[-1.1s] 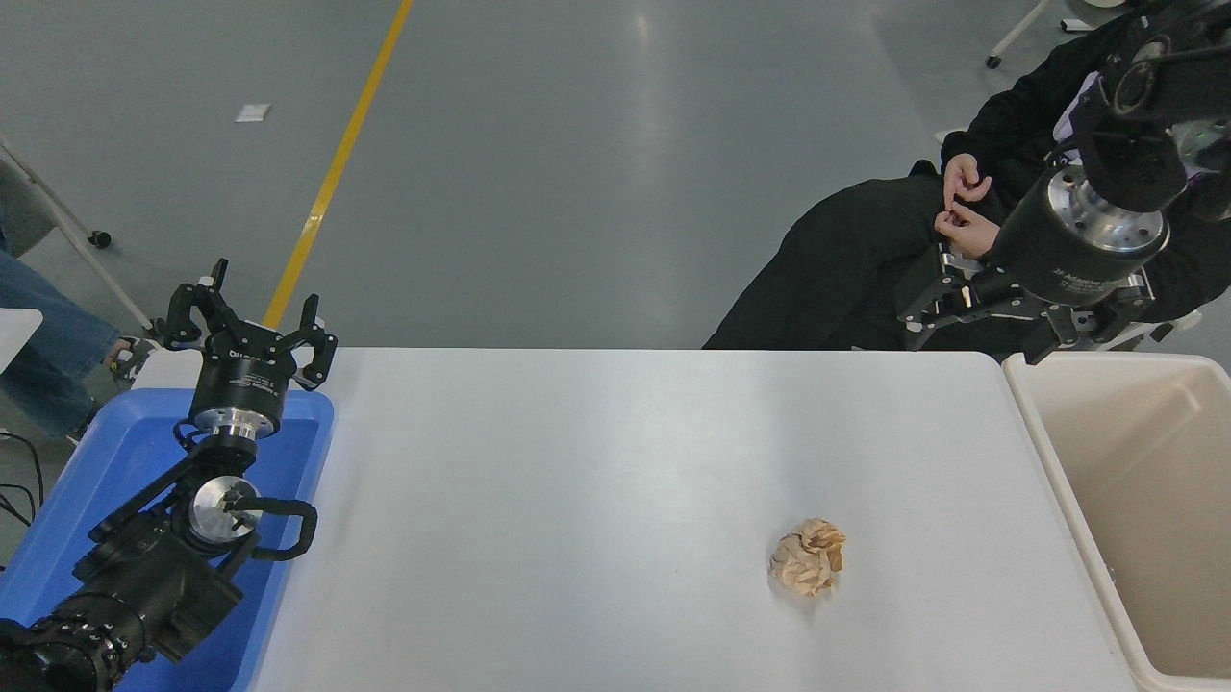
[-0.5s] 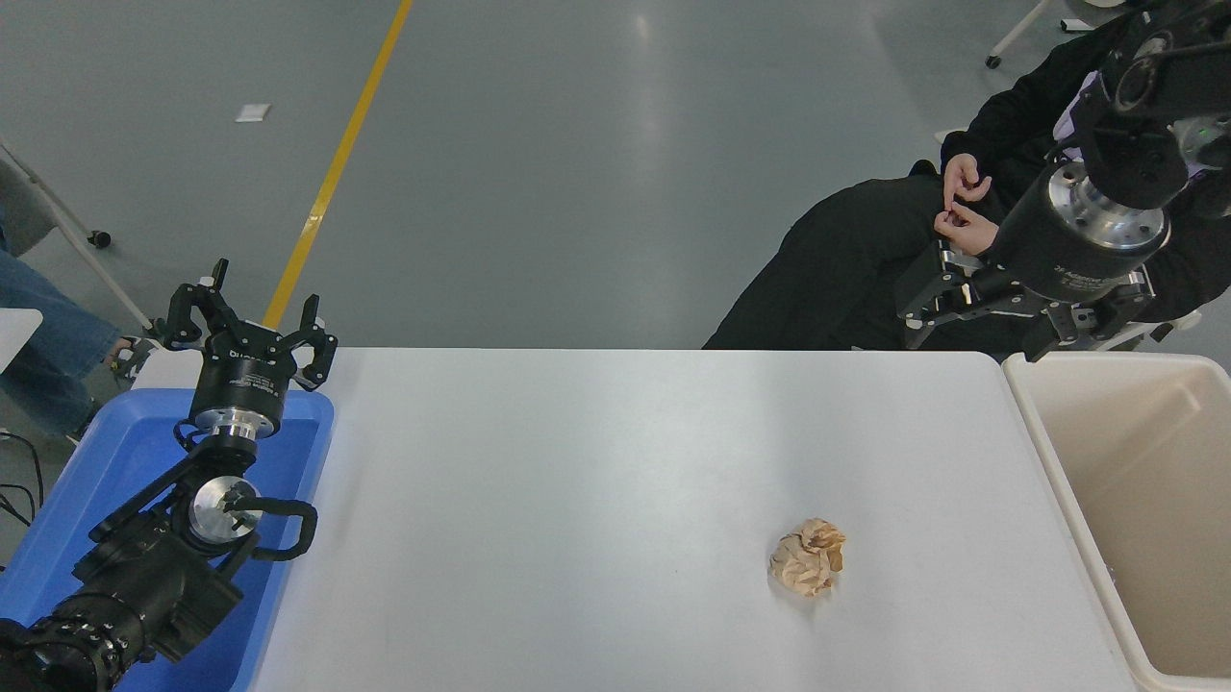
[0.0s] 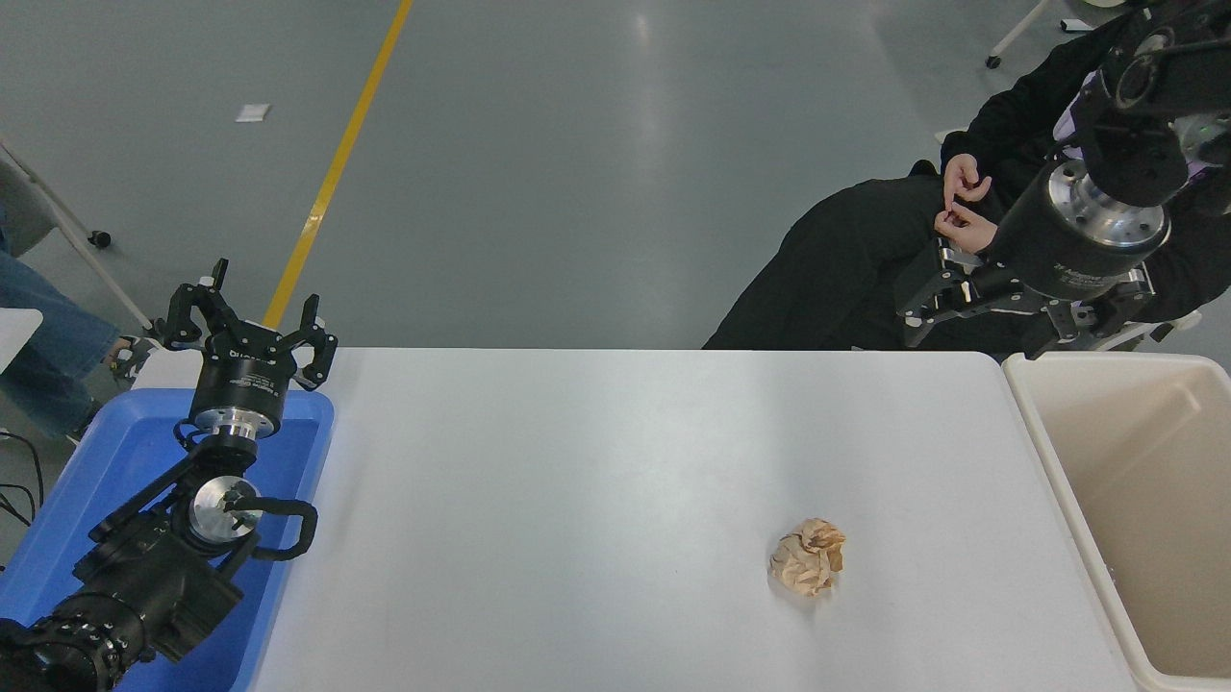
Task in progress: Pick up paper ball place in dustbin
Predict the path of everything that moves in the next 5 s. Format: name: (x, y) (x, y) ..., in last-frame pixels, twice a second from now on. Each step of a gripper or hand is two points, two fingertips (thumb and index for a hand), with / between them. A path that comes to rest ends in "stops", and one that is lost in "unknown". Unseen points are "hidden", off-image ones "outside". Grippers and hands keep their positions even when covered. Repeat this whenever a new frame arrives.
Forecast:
crumpled brown paper ball: (808, 557) (808, 557) (808, 557) (808, 557) (808, 557) (808, 557) (808, 573) (855, 525) (917, 467) (935, 406) (967, 391)
robot's right gripper: (918, 342)/(1027, 356) (911, 354)/(1019, 367) (858, 436)/(955, 446) (797, 522)/(879, 524) (765, 553)/(838, 554) (782, 553)/(818, 555) (807, 566)/(807, 566) (870, 513)/(870, 513) (907, 458)/(907, 458) (919, 393)/(919, 393) (958, 381)/(958, 381)

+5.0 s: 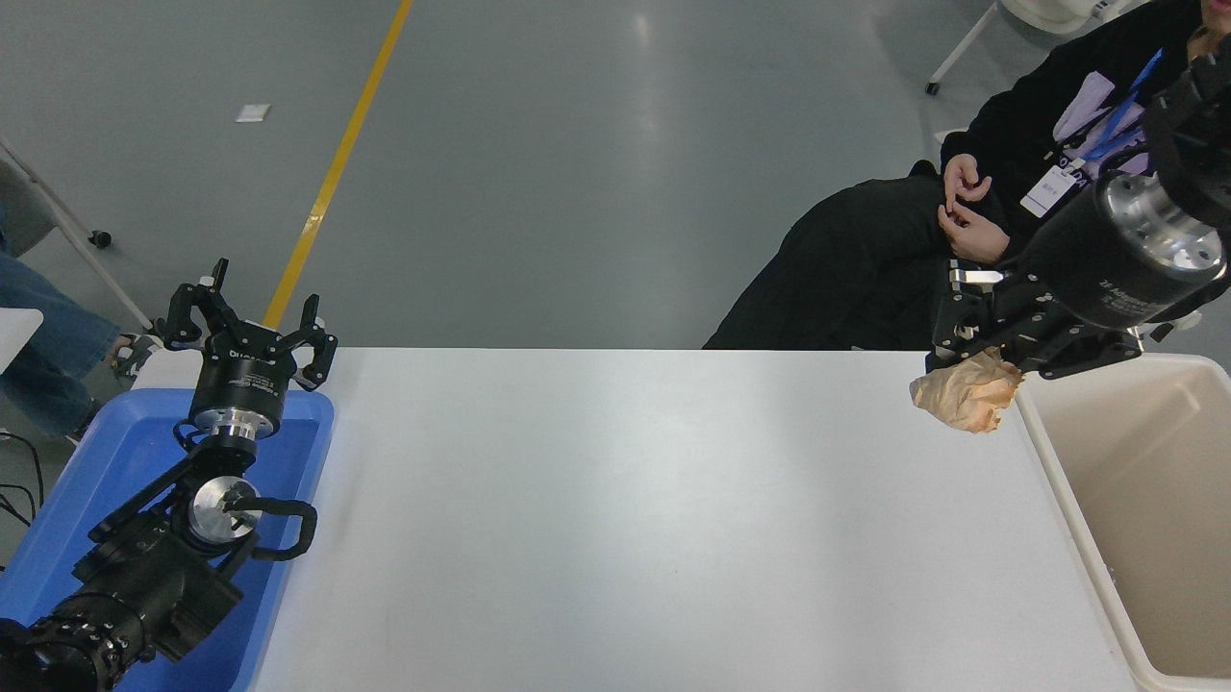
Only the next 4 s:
crumpled brown paper ball: (967, 390) (1138, 361) (1223, 416) (1106, 561) hidden hidden hidden hidden hidden
human hand on the right: (956, 206)/(941, 208) (954, 204)/(943, 210) (958, 204)/(946, 211) (956, 202)/(944, 210) (975, 225)/(964, 236) (1081, 198)/(1067, 214) (1110, 140)/(1098, 145) (1054, 88)/(1049, 73) (954, 175)/(945, 172)
robot's right gripper: (960, 381)/(960, 381) (1159, 345)/(1159, 345) outside (1226, 455)/(1226, 455) (1223, 475)/(1223, 475) (1223, 480)/(1223, 480) (1177, 464)/outside (1159, 415)/outside (1056, 388)/(1151, 429)

